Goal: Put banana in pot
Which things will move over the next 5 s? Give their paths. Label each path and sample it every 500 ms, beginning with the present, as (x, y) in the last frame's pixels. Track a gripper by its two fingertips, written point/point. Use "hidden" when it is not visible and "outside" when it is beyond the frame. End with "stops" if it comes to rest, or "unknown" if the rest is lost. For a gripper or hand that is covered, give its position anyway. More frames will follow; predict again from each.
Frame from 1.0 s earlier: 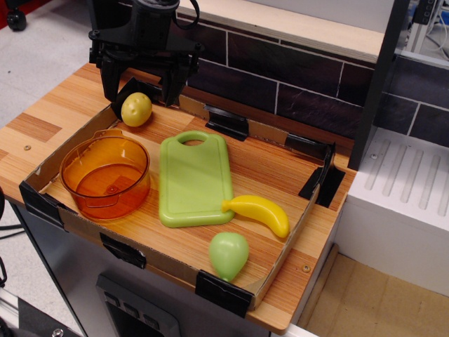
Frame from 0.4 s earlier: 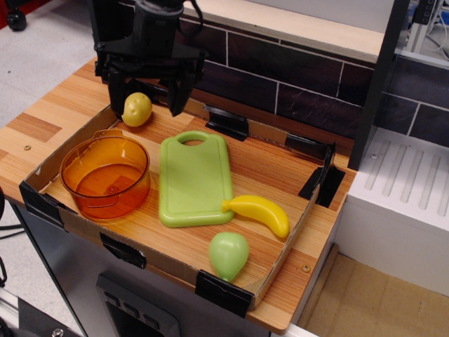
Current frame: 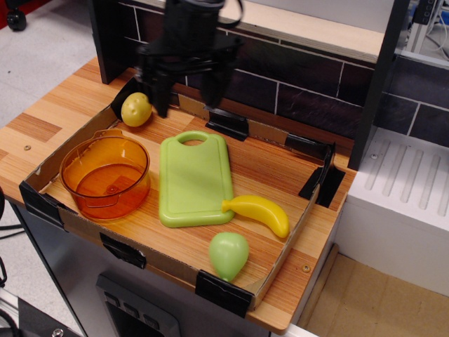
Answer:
yellow toy banana: (261, 211) (261, 211) (261, 211) (261, 211) (261, 211) (254, 201) (222, 149) (166, 151) (110, 152) (119, 170) (121, 174)
black robot gripper: (162, 116)/(213, 107) (226, 161)/(266, 141) (262, 206)/(294, 178) (258, 237)/(289, 204) (263, 237)/(283, 213) (261, 223)/(273, 205) (227, 171)/(241, 154) (170, 173)/(188, 157) (114, 176)/(136, 159) (100, 180)/(140, 151) (113, 143)/(156, 107)

